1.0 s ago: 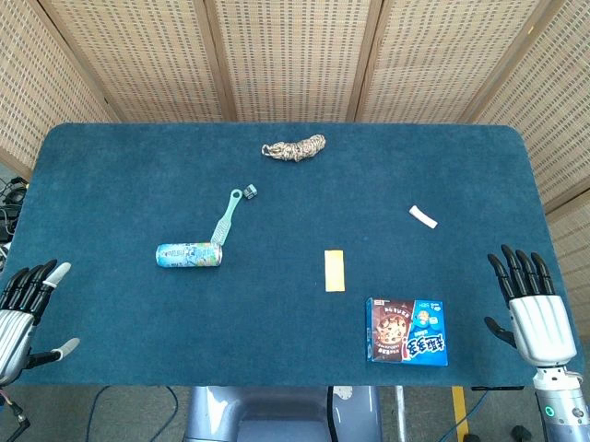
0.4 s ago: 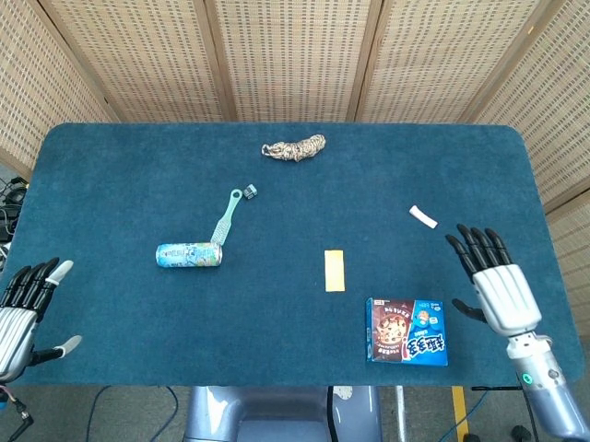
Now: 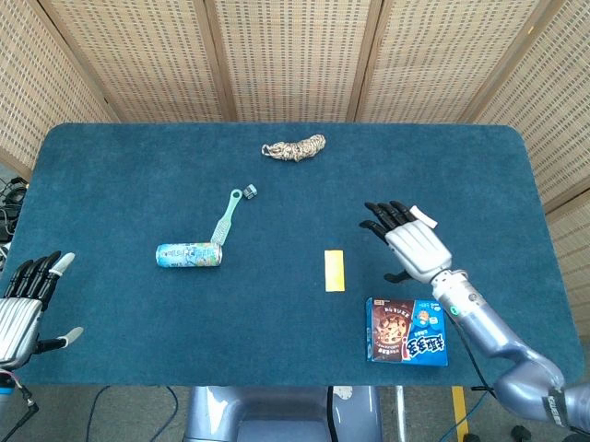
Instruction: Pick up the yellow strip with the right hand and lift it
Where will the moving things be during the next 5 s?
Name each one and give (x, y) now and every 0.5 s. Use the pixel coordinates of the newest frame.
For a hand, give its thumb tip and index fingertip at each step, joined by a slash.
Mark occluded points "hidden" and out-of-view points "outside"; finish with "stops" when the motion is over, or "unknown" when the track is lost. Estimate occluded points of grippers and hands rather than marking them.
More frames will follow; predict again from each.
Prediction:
yellow strip: (335, 271) (335, 271) (335, 271) (335, 270) (335, 267) (335, 271) (335, 271) (335, 270) (334, 267) (334, 264) (349, 235)
right robot hand: (385, 276)/(360, 224) (350, 284)/(333, 252) (336, 296)/(321, 269) (334, 293)/(321, 269) (337, 283)/(327, 262) (336, 284)/(326, 263) (332, 294)/(322, 276) (334, 290)/(324, 274) (335, 284)/(327, 272) (335, 277)/(329, 270) (355, 235)/(353, 229)

